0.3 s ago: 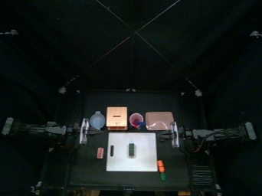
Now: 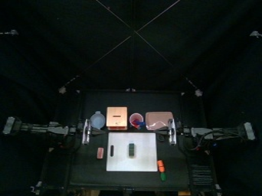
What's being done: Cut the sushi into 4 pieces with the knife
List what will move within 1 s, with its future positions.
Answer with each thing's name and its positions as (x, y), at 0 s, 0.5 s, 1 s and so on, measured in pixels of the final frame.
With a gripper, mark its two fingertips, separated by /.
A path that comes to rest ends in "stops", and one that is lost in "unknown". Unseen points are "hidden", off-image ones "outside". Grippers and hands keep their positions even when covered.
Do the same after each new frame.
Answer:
right gripper: (153, 131)/(153, 132) (140, 128)/(141, 131) (136, 122)/(135, 126)

